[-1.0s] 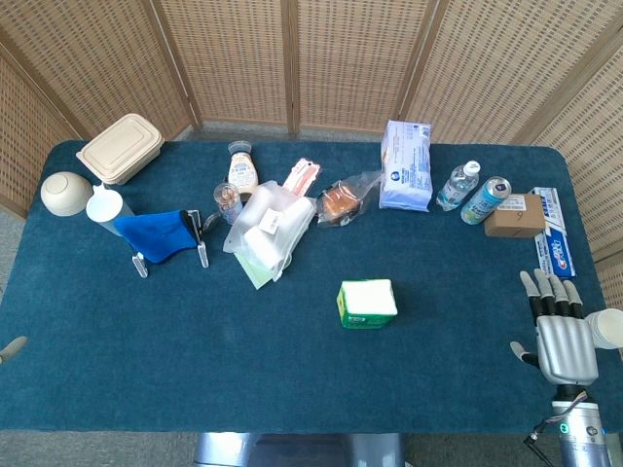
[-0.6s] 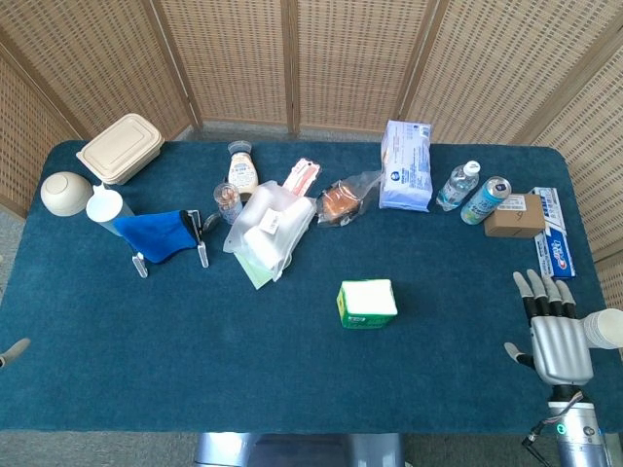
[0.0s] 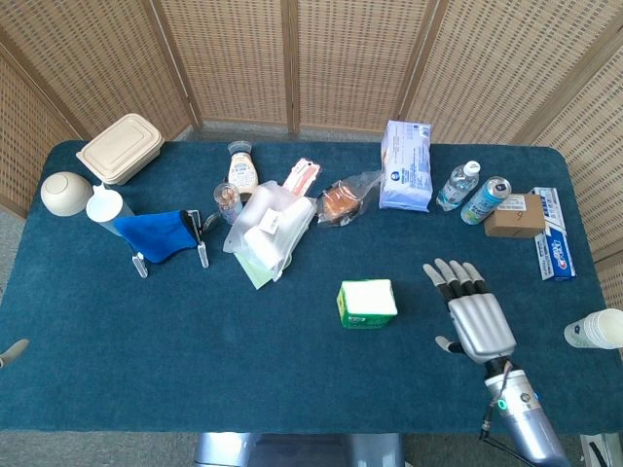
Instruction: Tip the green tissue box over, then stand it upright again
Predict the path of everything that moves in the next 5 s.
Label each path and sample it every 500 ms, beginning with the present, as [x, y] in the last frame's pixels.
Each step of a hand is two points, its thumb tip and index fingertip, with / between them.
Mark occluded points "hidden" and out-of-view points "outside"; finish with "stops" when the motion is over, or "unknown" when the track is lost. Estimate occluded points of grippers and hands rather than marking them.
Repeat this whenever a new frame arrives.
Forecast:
green tissue box: [367, 304] [367, 304] [367, 304] [362, 306] [337, 305] [349, 294] [361, 295] [373, 287] [375, 291] stops
right robot hand: [438, 340]/[425, 267] [396, 337]/[373, 267] [366, 332]/[342, 265] [361, 325]/[348, 278] [345, 323]/[332, 279] [356, 309]/[350, 270] [373, 322]/[365, 264] [391, 333]/[381, 263] [390, 328]/[364, 265] [384, 324]/[345, 268] [377, 319]/[344, 269]

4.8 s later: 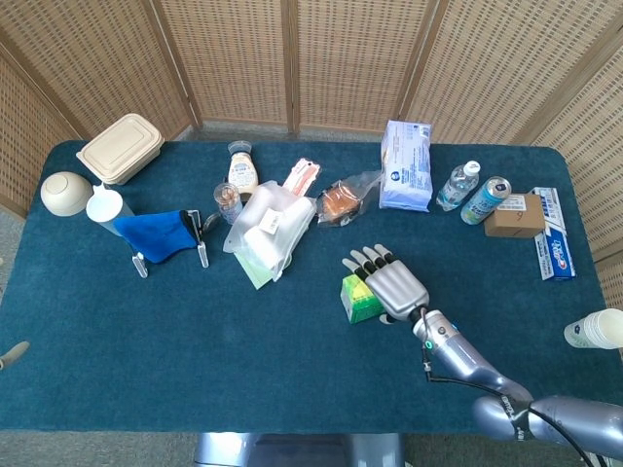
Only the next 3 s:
green tissue box: [375, 291] [379, 297] [351, 305] [332, 309] [348, 302] [363, 295] [366, 293]
right robot hand: [381, 317]/[344, 261] [371, 322]/[346, 282] [352, 326]/[335, 284] [340, 326]/[331, 283] [355, 317]/[353, 277] [371, 310]/[372, 254] [393, 317]/[397, 245]
left robot hand: [27, 343]/[1, 261] [28, 344]/[2, 261] [33, 346]/[8, 262] [36, 347]/[13, 263] [39, 347]/[17, 263] stops

